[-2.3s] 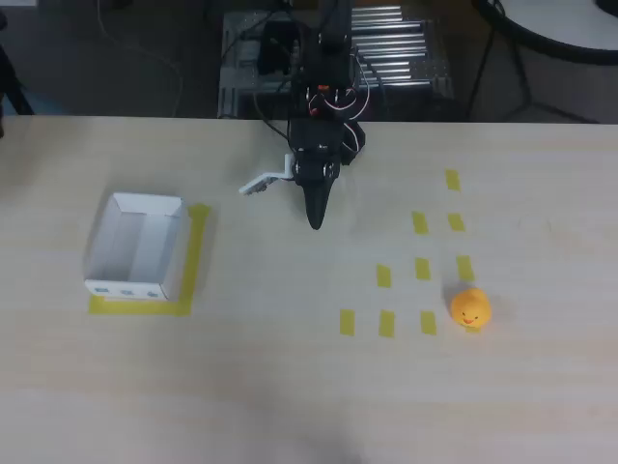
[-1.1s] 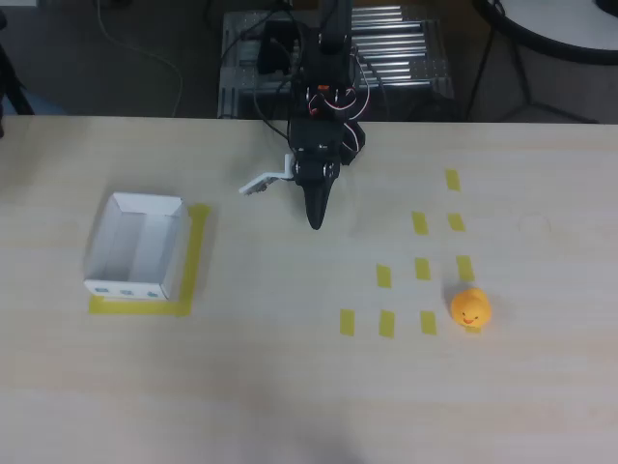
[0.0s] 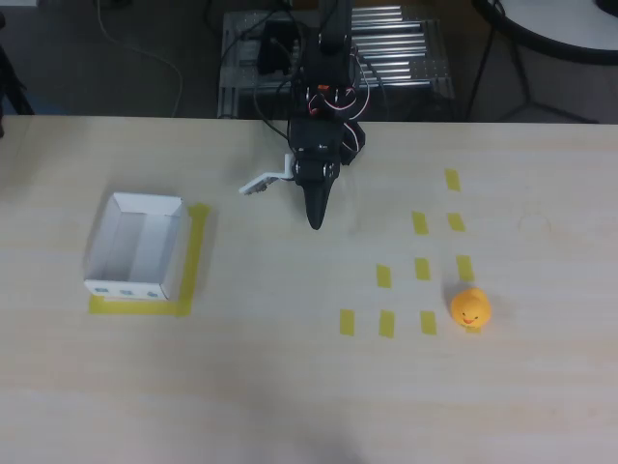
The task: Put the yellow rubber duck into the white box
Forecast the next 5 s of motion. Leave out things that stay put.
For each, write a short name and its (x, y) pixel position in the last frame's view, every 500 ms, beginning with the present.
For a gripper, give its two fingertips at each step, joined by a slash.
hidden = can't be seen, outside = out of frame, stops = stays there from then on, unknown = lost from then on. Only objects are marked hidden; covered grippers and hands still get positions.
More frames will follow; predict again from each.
yellow rubber duck: (470, 307) (470, 307) (470, 307) (470, 307) (470, 307) (470, 307) (470, 307) (470, 307) (467, 306) (457, 303) (359, 241)
gripper: (316, 230)/(316, 230) (316, 230)/(316, 230) (316, 230)/(316, 230) (314, 230)/(314, 230) (289, 226)/(288, 230) (323, 231)/(363, 269) (381, 246)/(441, 289) (433, 280)/(499, 324) (441, 300)/(494, 335) (447, 303)/(461, 312) (418, 289)/(425, 296)

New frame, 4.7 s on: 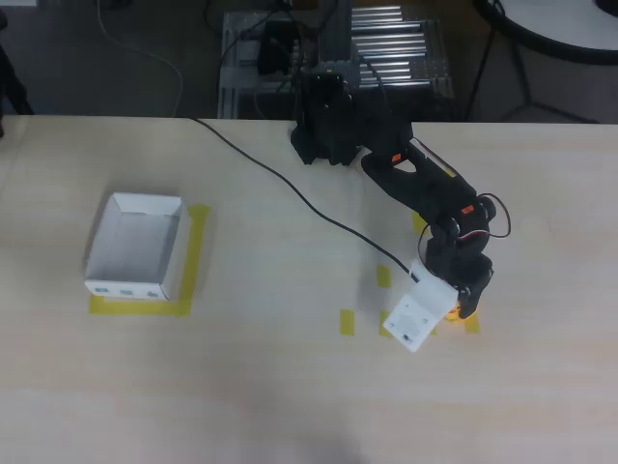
yellow rubber duck: (455, 303) (295, 200) (100, 163) (98, 203) (126, 231) (130, 255) (133, 264) stops
gripper: (449, 305)/(460, 314) (314, 224)/(314, 225) (97, 169)/(86, 166) (97, 203)/(88, 204) (122, 230)/(115, 234) (130, 240)/(115, 248) (132, 242)/(109, 253) (106, 115)/(102, 110) (314, 96)/(314, 95) (327, 216)/(327, 216) (322, 220)/(322, 220)

